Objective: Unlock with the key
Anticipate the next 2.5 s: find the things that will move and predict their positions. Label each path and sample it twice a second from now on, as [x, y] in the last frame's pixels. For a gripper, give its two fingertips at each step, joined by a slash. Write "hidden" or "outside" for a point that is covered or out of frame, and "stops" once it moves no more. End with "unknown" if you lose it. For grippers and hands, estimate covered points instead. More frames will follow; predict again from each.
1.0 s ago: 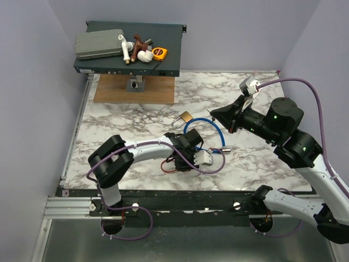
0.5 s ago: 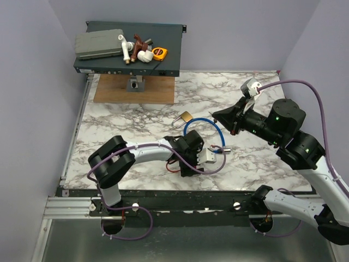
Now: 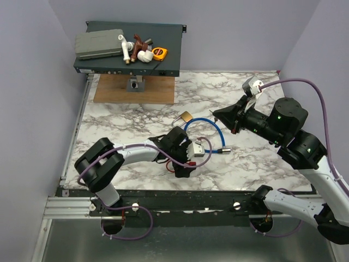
red cable padlock: [181, 165] [182, 166] [182, 166] [179, 157] [170, 134] [158, 128]
small silver key: [213, 115] [213, 114] [212, 113] [214, 110] [216, 104] [209, 104]
robot's left gripper: [188, 160]/[190, 177] [192, 161]/[192, 178] [194, 158]/[195, 169] [196, 164]/[196, 170] [193, 123]/[194, 129] [173, 118]/[175, 127]
robot's right gripper: [214, 111]/[214, 111] [212, 111]/[212, 111] [212, 110]/[212, 110] [214, 107]/[214, 107] [215, 100]/[215, 100] [208, 100]/[208, 100]

